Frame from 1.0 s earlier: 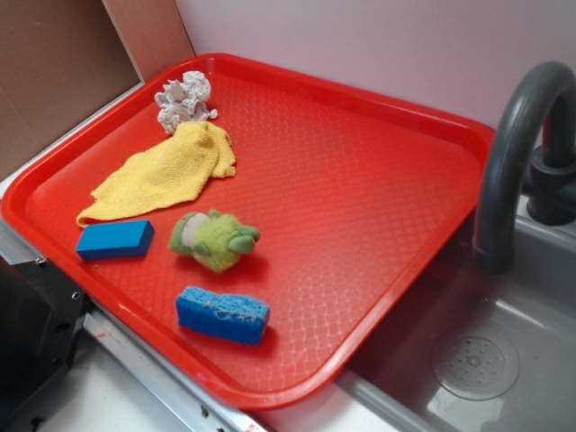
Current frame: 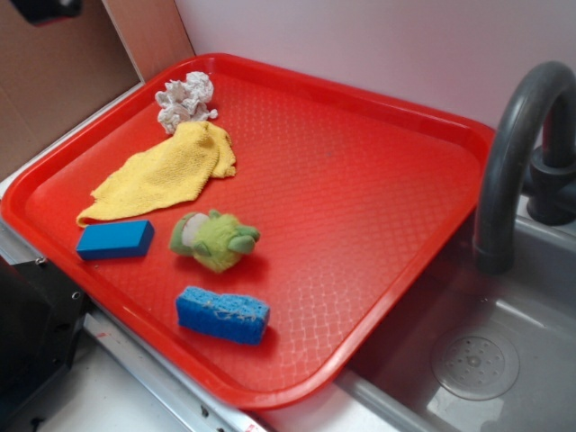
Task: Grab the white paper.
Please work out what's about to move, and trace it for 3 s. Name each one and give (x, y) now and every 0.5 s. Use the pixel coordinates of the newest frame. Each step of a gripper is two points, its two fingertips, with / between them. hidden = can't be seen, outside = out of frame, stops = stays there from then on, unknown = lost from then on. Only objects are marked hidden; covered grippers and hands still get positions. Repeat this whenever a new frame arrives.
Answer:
crumpled white paper: (185, 103) (185, 103) (185, 103) (186, 103) (189, 104) (185, 104) (167, 80)
robot's right gripper: outside/(60, 30) (82, 64)/(147, 38) (125, 78)/(180, 52) (148, 105)/(196, 77) (166, 121)/(208, 97) (179, 118)/(199, 107) (172, 84)/(189, 80)

